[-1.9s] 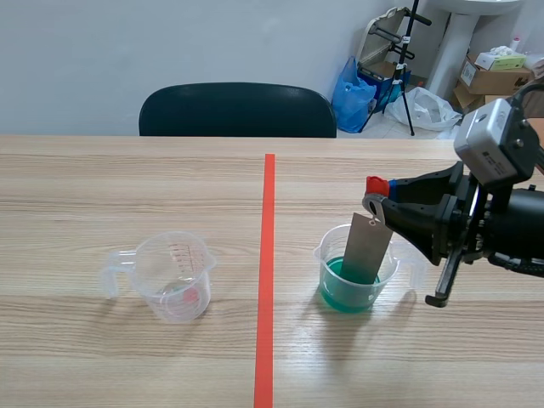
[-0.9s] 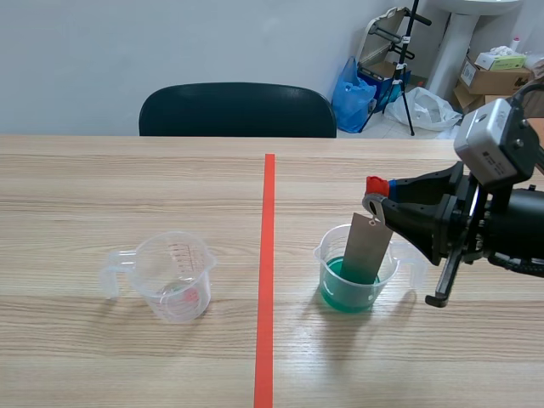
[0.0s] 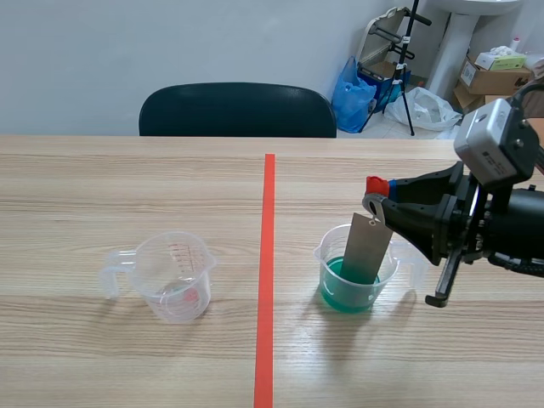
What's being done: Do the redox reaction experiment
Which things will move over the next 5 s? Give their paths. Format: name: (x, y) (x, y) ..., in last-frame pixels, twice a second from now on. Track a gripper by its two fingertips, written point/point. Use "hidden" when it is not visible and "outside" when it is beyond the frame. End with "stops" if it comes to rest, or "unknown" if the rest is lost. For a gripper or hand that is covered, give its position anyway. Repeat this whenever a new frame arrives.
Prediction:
rectangular metal plate: (365, 250) (365, 250) (365, 250) (365, 250) (365, 250) (365, 247) (365, 232) (365, 217) (369, 198) (376, 177) (379, 165)
robot's right gripper: (375, 196)/(375, 195) (375, 196)/(376, 195) (375, 196)/(376, 195) (375, 196)/(376, 195) (375, 196)/(376, 195) (375, 196)/(376, 195) (383, 163)/(383, 162) (382, 134)/(383, 133) (381, 97)/(382, 96) (390, 73)/(391, 72) (394, 64)/(395, 62)

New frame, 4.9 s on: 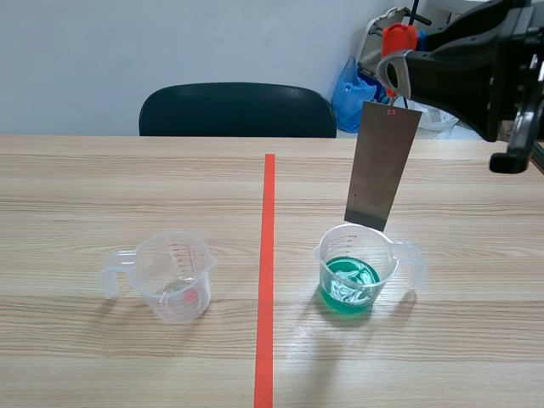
robot's left gripper: outside outside outside outside outside outside outside outside outside (132, 214)/(132, 214) (262, 215)/(262, 215)

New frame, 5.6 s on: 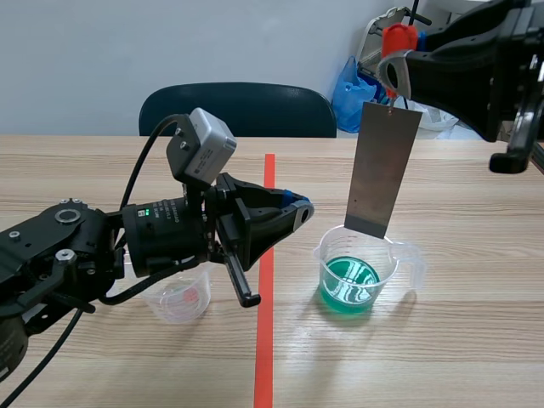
robot's left gripper: (306, 207)/(306, 207) (303, 209)/(303, 209) (100, 219)/(100, 219) outside outside outside outside stops

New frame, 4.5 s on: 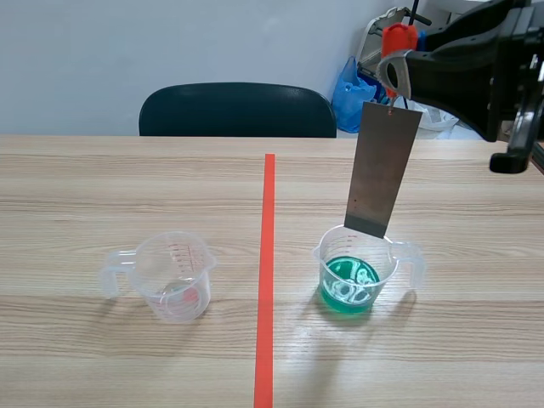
rectangular metal plate: (380, 168) (380, 168) (380, 168) (380, 168) (347, 167) (264, 163) (182, 166) (144, 183) (134, 194) stops
robot's right gripper: (394, 64)/(395, 62) (394, 64)/(395, 62) (394, 64)/(395, 62) (394, 64)/(395, 62) (360, 66)/(362, 64) (241, 33)/(242, 31) (149, 65)/(150, 64) (88, 82)/(89, 80) (89, 94)/(91, 92) stops

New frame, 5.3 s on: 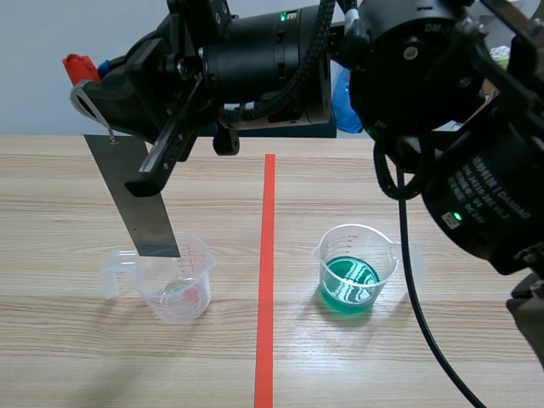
rectangular metal plate: (136, 194) (135, 194) (135, 193) (134, 193) (134, 193) (134, 193) (150, 207) (162, 224) (167, 231) (172, 239) (169, 249)
robot's right gripper: (89, 94)/(91, 92) (89, 94)/(91, 92) (88, 92)/(90, 91) (88, 92)/(90, 91) (88, 92)/(90, 91) (88, 92)/(90, 90) (109, 125)/(111, 124) (128, 153)/(129, 152) (138, 173)/(139, 171) (142, 176)/(143, 175) (137, 194)/(157, 166)

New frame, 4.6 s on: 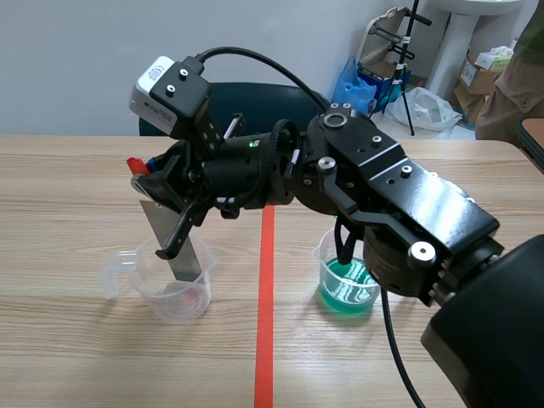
rectangular metal plate: (173, 241) (167, 251) (162, 262) (162, 262) (162, 262) (162, 262) (162, 262) (162, 262) (162, 262) (162, 262) hidden
robot's right gripper: (142, 176)/(143, 175) (131, 203)/(162, 158) (112, 231)/(155, 159) stops

